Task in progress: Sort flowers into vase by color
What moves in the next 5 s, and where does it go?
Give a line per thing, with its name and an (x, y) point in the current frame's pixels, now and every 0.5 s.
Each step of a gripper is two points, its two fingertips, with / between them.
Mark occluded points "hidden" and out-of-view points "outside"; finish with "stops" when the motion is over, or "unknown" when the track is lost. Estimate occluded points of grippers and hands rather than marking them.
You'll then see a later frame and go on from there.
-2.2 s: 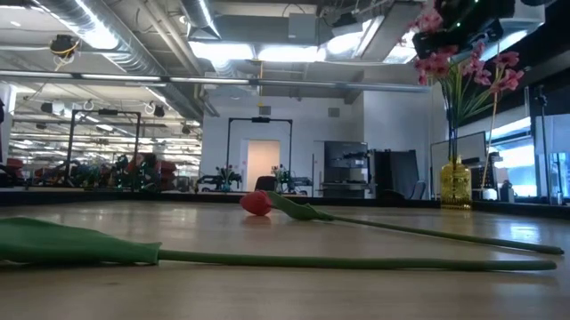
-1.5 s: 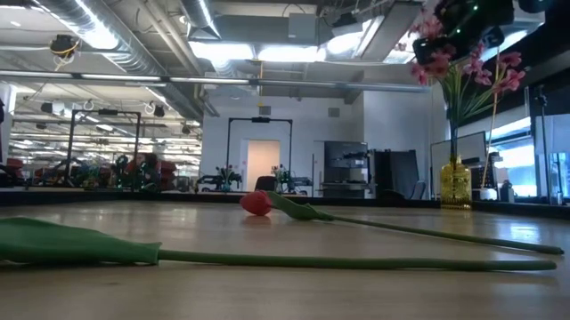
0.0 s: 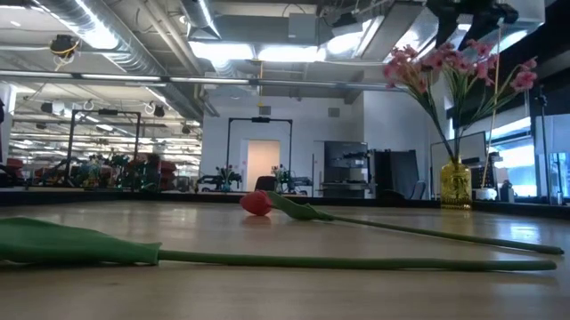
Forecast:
red tulip with green stem: (356, 220) (356, 220) (356, 220) (356, 220) (356, 220) (356, 220) (351, 203) (345, 185) hidden (385, 3) (407, 12)
robot's left gripper: outside outside outside outside outside (179, 11)/outside (177, 20)/(176, 9) (185, 14)/(185, 3) outside outside outside
robot's right gripper: (442, 48)/(465, 50) (432, 12)/(447, 22) outside outside (322, 62)/(340, 83) (283, 187)/(310, 190) (282, 223)/(298, 224) (283, 220)/(284, 220) (287, 52)/(288, 53) outside outside

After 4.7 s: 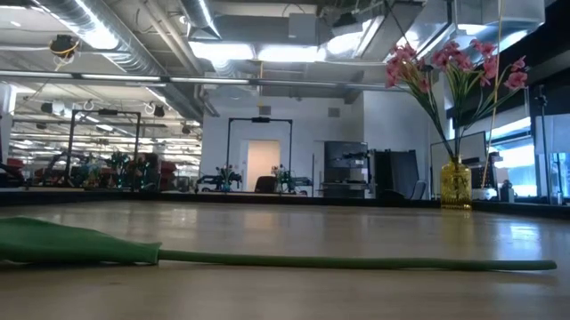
red tulip with green stem: (385, 3) (421, 18) (427, 46) (433, 74) (436, 95) (438, 105) (439, 111) (439, 116) stops
robot's right gripper: outside outside (427, 4)/(427, 4) (420, 41)/(420, 41) (422, 55)/(422, 55) (423, 57)/(423, 57) (426, 60)/(426, 60) (427, 78)/(427, 78) (420, 80)/(430, 79) (422, 71)/(432, 71) (423, 71)/(433, 73)

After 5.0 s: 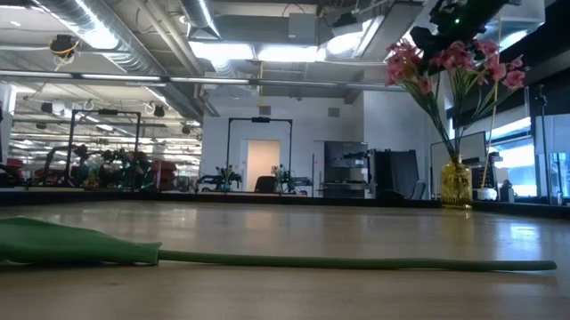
robot's right gripper: (423, 71)/(433, 73) (421, 69)/(435, 73) (430, 80)/(434, 81) (429, 76)/(431, 76) (432, 77)/(436, 76) (434, 81)/(444, 78) (432, 76)/(442, 74) (427, 75)/(438, 76) (427, 76)/(441, 78) (424, 74)/(438, 78) (427, 61)/(441, 66)

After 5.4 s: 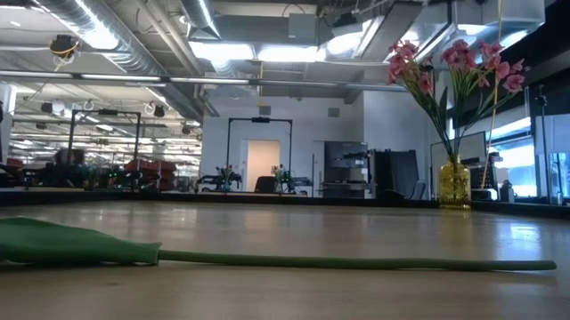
red tulip with green stem: (200, 256) (200, 256) (200, 256) (204, 256) (210, 255) (263, 127) (338, 146) (374, 225) (374, 225) (375, 225) (373, 187)
robot's left gripper: outside outside (102, 43)/outside outside (34, 280)/(9, 291) (190, 158)/(190, 159) (282, 169)/(281, 170) (294, 153)/(290, 161) (174, 41)/(173, 29) outside outside
robot's right gripper: outside/(433, 3) outside outside outside outside outside outside (464, 4)/(451, 26) (346, 74)/(348, 94) (279, 201)/(291, 201) (288, 226)/(290, 225)

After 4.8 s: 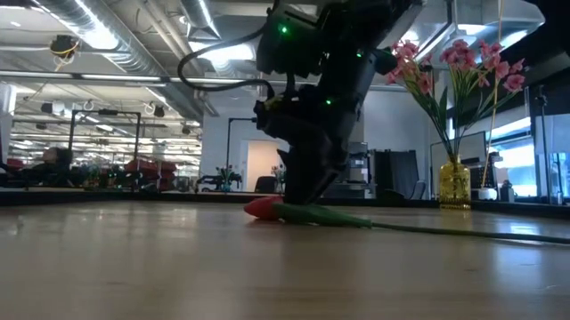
red tulip with green stem: (376, 225) (369, 129) (361, 33) hidden hidden (427, 27) (433, 51) (440, 75) (447, 100) (449, 118) (449, 119)
robot's left gripper: outside outside outside outside outside outside outside outside outside (274, 2)/outside outside
robot's right gripper: (285, 226)/(293, 225) (274, 189)/(275, 189) outside outside outside outside (428, 32)/(428, 32) (429, 54)/(429, 54) (431, 66)/(431, 66) (435, 85)/(437, 85) (431, 92)/(434, 92)

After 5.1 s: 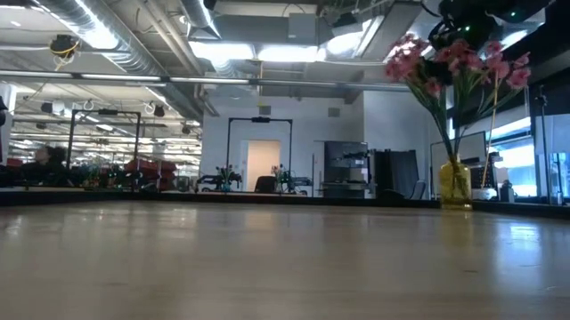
robot's right gripper: (430, 89)/(433, 89) (425, 69)/(435, 71) (423, 78)/(433, 80) (426, 89)/(436, 90) (424, 85)/(433, 87) (429, 87)/(439, 88) (440, 85)/(440, 85) (437, 59)/(439, 59) (391, 55)/(391, 55) (405, 52)/(405, 52) outside

